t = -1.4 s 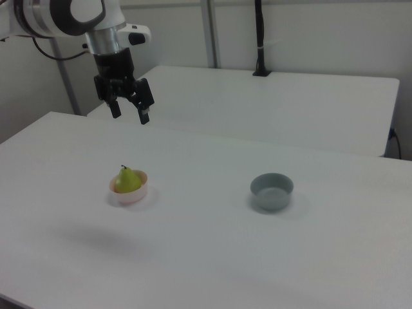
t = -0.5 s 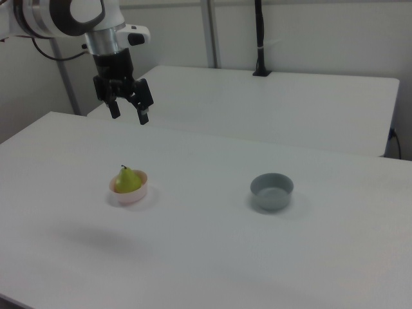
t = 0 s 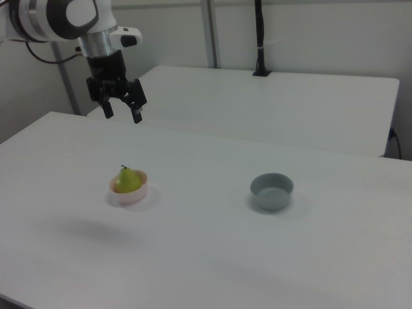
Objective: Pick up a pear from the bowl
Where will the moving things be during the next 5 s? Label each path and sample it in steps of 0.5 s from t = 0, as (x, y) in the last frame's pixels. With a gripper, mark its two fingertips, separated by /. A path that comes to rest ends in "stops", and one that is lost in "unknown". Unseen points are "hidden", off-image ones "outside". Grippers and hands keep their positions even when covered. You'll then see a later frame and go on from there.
gripper: (138, 122)/(112, 117) (114, 123)/(87, 121) (118, 135)/(92, 134) (130, 157)/(105, 155) (136, 172)/(111, 171) (138, 178)/(114, 177) (139, 179)/(115, 178) (138, 180)/(119, 176) (137, 183)/(120, 178) stops

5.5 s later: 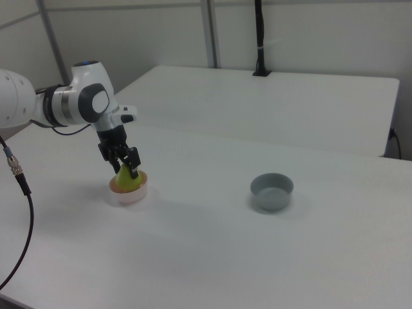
green pear: (128, 178) (122, 165) (117, 148) (140, 149) (167, 155) (182, 162) (187, 174) (191, 187) (194, 193) stops
gripper: (135, 178)/(120, 174) (129, 167)/(114, 163) (122, 145)/(107, 142) (142, 147)/(125, 143) (182, 153)/(160, 152) (193, 159)/(171, 158) (200, 182)/(179, 181) (203, 189)/(183, 188) (204, 189)/(182, 188) (206, 187)/(179, 185) (198, 163)/(171, 161)

